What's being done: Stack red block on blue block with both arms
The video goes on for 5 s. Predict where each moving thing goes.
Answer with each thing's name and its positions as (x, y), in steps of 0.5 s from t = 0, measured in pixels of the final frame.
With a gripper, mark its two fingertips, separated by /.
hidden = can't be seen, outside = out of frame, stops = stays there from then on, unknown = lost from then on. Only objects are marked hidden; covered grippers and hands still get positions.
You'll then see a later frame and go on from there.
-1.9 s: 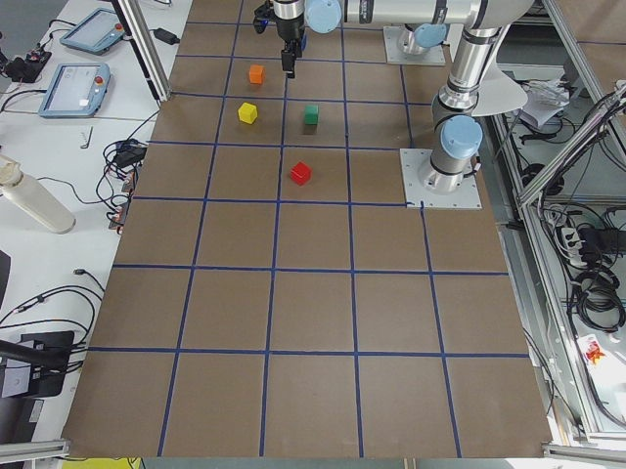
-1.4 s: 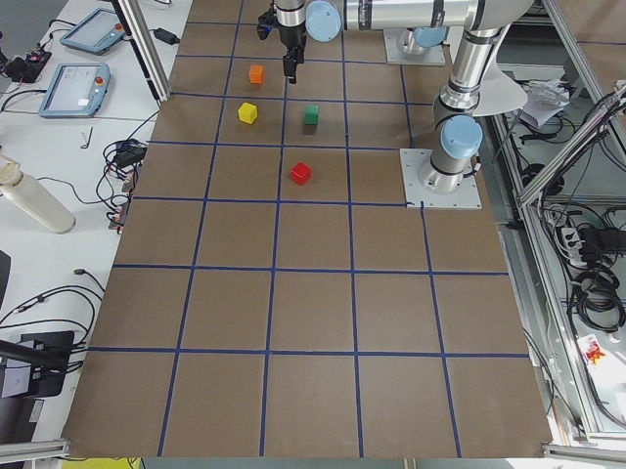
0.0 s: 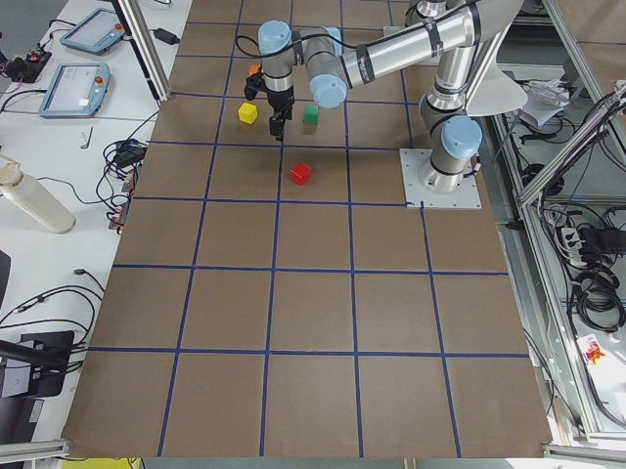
red block: (300, 174) (300, 174) (300, 174) (300, 174) (300, 174) (299, 175) (295, 163) (283, 117) (291, 102) (299, 88) (301, 84)
robot's left gripper: (280, 140)/(288, 120) (294, 170)/(292, 150) (301, 175)/(290, 156) (307, 178)/(294, 162) (307, 182)/(296, 167) (309, 182)/(299, 170) (298, 174)/(292, 163) (282, 115)/(281, 105) (289, 83)/(288, 73) (299, 84)/(298, 75) (302, 91)/(301, 82)

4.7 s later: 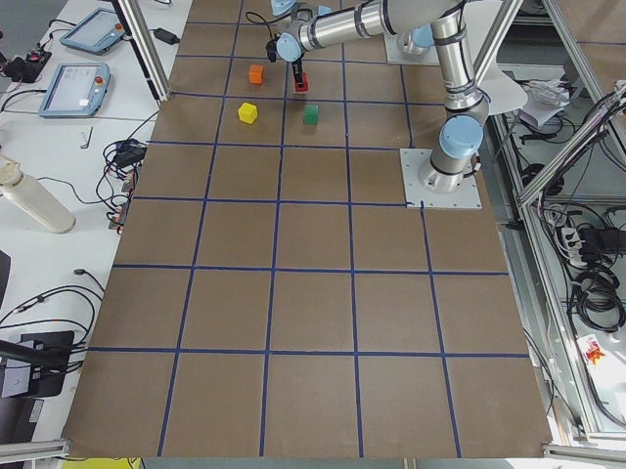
robot's left gripper: (301, 87)/(301, 78) (300, 90)/(300, 80) (291, 83)/(291, 68) (284, 86)/(284, 69) (292, 87)/(294, 68) (297, 93)/(299, 74) (297, 97)/(299, 78) stops
robot's right gripper: outside outside outside (304, 26)/(303, 12) (303, 62)/(301, 48) (300, 83)/(299, 68) (306, 92)/(305, 78) (307, 90)/(306, 81) (297, 57)/(296, 48) (296, 12)/(299, 4) (301, 14)/(303, 6)

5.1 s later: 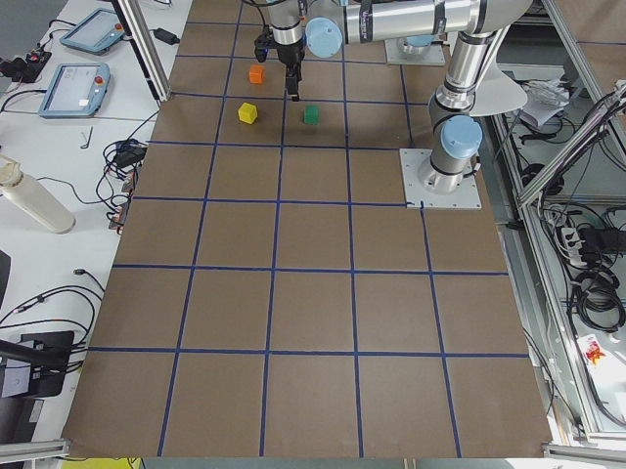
robot's right gripper: (301, 16)/(304, 8) (301, 23)/(303, 16) (303, 27)/(305, 20) (304, 30)/(306, 23) (302, 31)/(305, 24) (300, 33)/(303, 26) (299, 32)/(302, 25) (301, 33)/(303, 26) (302, 34)/(304, 26) (302, 34)/(305, 25) (299, 23)/(303, 10)

